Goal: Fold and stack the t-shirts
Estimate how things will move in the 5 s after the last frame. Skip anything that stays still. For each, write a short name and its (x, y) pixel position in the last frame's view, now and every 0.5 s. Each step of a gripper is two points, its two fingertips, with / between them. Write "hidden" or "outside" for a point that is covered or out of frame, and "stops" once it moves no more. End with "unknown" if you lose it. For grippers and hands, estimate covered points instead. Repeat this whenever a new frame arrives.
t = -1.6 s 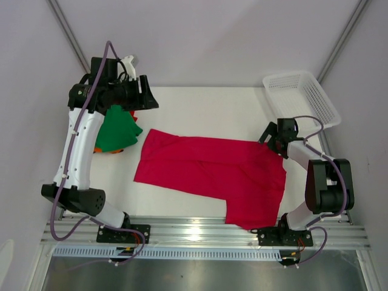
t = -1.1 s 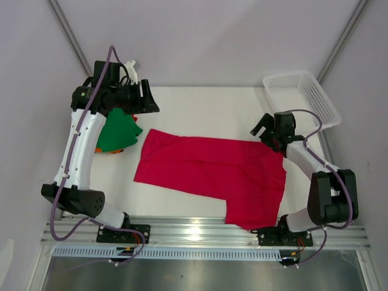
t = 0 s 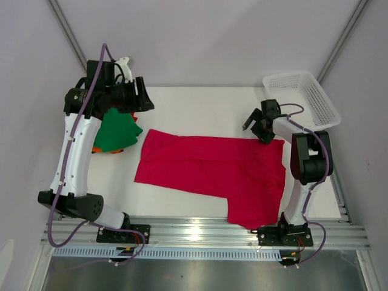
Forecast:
crimson t-shirt: (217, 170) (218, 164) (218, 158) (218, 155) (218, 155) (218, 155) (218, 154) (218, 152) (218, 148) (220, 147) (221, 147)
robot's left gripper: (139, 107)/(153, 106) (137, 107)/(151, 106) (134, 117)/(149, 115) (139, 130)/(153, 128) (138, 121)/(152, 119) (128, 110)/(144, 108) (126, 123)/(142, 121) (105, 121)/(124, 125) (118, 125)/(135, 127) (125, 128)/(141, 130) (138, 136)/(152, 136)
robot's right gripper: (244, 130)/(259, 141) (240, 122)/(254, 132) (232, 109)/(245, 119) (231, 114)/(246, 122) (206, 132)/(221, 138) (156, 156)/(170, 157) (142, 155)/(155, 156) (146, 153)/(159, 153) (146, 140)/(159, 142) (156, 135)/(169, 137) (158, 129)/(171, 131)

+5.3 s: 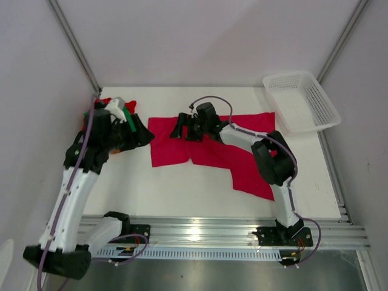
crimson t-shirt: (221, 147) (221, 147) (221, 147) (221, 147) (221, 147) (221, 147) (221, 147) (221, 147) (221, 147) (219, 148) (212, 150)
robot's left gripper: (138, 139)/(154, 135) (150, 150)/(163, 146) (152, 150)/(165, 148) (142, 153)/(156, 152) (139, 155)/(153, 156) (135, 156)/(148, 158) (140, 149)/(154, 150) (140, 154)/(153, 155) (138, 153)/(151, 156) (132, 153)/(145, 156) (114, 156)/(128, 158)
robot's right gripper: (171, 136)/(185, 139) (211, 119)/(226, 124) (219, 121)/(235, 127) (220, 121)/(236, 127) (221, 121)/(236, 127) (221, 121)/(236, 127) (221, 120)/(236, 126) (220, 119)/(235, 125) stops

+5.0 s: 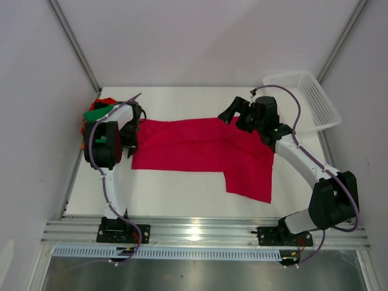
robot's left gripper: (113, 156)/(127, 158) (125, 148)/(138, 148) (138, 135)/(158, 135) (145, 129)/(165, 126) (147, 131)/(166, 129) (143, 130)/(163, 129) (139, 127)/(160, 125) (131, 125)/(153, 123) (126, 121)/(149, 120) (123, 119)/(146, 118) (121, 118)/(145, 117)
robot's right gripper: (220, 116)/(235, 123) (220, 116)/(236, 123) (228, 154)/(247, 161) (247, 181)/(260, 196) (263, 187)/(270, 206) (264, 182)/(271, 203) (264, 185)/(268, 206) (262, 190)/(267, 211) (264, 190)/(270, 211) (266, 186)/(271, 207) (266, 183)/(269, 198)

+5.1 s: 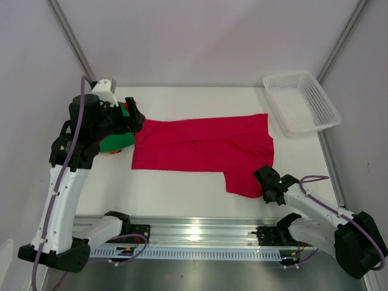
robot's left gripper: (120, 117)/(143, 116) (122, 125)/(143, 122) (135, 165)/(153, 159) (125, 182)/(136, 166) (137, 186)/(143, 169) (132, 179)/(136, 161) (132, 177)/(137, 160) (133, 173)/(137, 157) stops
robot's right gripper: (267, 190)/(267, 193) (265, 190)/(265, 190) (263, 188)/(263, 188) (261, 187)/(261, 187) (259, 187)/(259, 187) (263, 187)/(263, 187) (264, 187)/(264, 187) (266, 187)/(266, 187) stops

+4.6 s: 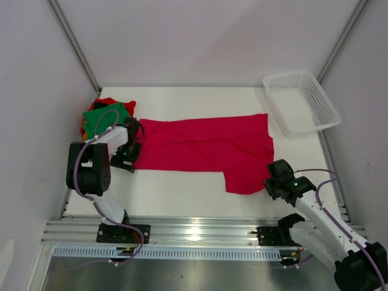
crimson t-shirt: (210, 149) (210, 149) (210, 149) (210, 149) (210, 149) (210, 149) (211, 148) (212, 147) (213, 145) (211, 139) (210, 133)
robot's left gripper: (132, 172)/(136, 157) (131, 171)/(135, 155) (131, 169)/(136, 154) (133, 168)/(137, 154) (134, 172)/(139, 157) (133, 172)/(137, 156) (134, 165)/(135, 162) (135, 163)/(135, 163) (132, 142)/(132, 142) (132, 133)/(132, 133) (134, 126)/(134, 126)
robot's right gripper: (267, 186)/(267, 186) (268, 185)/(268, 185) (269, 186)/(269, 186) (269, 185)/(269, 185) (268, 184)/(268, 184) (268, 184)/(268, 184) (268, 184)/(268, 184) (268, 185)/(268, 185) (270, 176)/(270, 176) (280, 135)/(280, 135) (279, 114)/(279, 114)

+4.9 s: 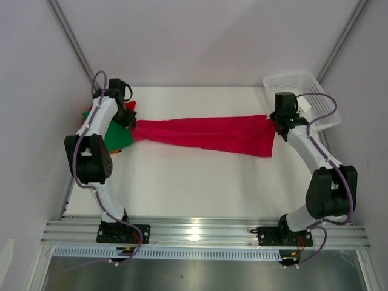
robot's left gripper: (133, 128)/(133, 128) (137, 120)/(137, 120) (138, 126)/(138, 126) (138, 129)/(138, 129) (136, 119)/(136, 119) (137, 123)/(137, 123) (137, 124)/(137, 124) (139, 126)/(139, 126) (141, 121)/(147, 113) (145, 119)/(155, 107) (146, 119)/(156, 107)
robot's right gripper: (280, 116)/(280, 116) (275, 110)/(275, 110) (272, 107)/(272, 107) (267, 105)/(267, 105) (269, 108)/(269, 108) (271, 111)/(271, 111) (272, 112)/(272, 112) (271, 114)/(271, 114) (259, 110)/(274, 119) (254, 105)/(270, 114) (236, 118)/(252, 127)

